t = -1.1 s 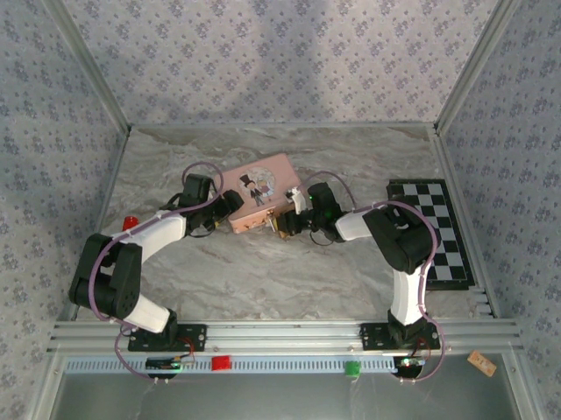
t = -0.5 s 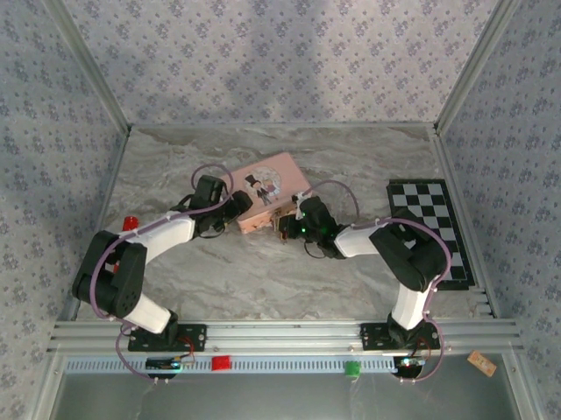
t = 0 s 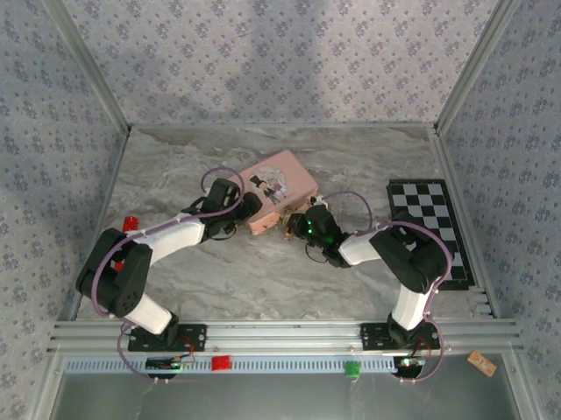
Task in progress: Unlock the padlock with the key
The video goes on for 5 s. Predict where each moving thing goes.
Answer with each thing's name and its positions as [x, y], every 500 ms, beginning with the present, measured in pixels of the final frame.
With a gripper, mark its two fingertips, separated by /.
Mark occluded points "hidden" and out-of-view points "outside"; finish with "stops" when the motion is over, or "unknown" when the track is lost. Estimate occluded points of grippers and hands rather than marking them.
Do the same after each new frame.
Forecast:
small brass padlock: [290, 226] [298, 219] [310, 212] [331, 207] [346, 215] [342, 228] [338, 240] [337, 245] stops
robot's left gripper: [239, 219]/[257, 205] [245, 219]/[263, 205] [247, 218]/[265, 204] [247, 217]/[265, 204] [246, 215]/[264, 202] [234, 217]/[253, 203] [214, 223]/[234, 208] [183, 213]/[208, 199] [141, 208]/[174, 195] [138, 220]/[169, 210] [151, 209]/[182, 204]
robot's right gripper: [291, 218]/[291, 218] [298, 211]/[298, 211] [307, 199]/[307, 199] [326, 189]/[326, 189] [348, 215]/[348, 215] [342, 235]/[342, 235] [334, 233]/[336, 233] [328, 220]/[355, 219] [362, 194]/[397, 192] [368, 214]/[400, 211] [371, 204]/[403, 203]

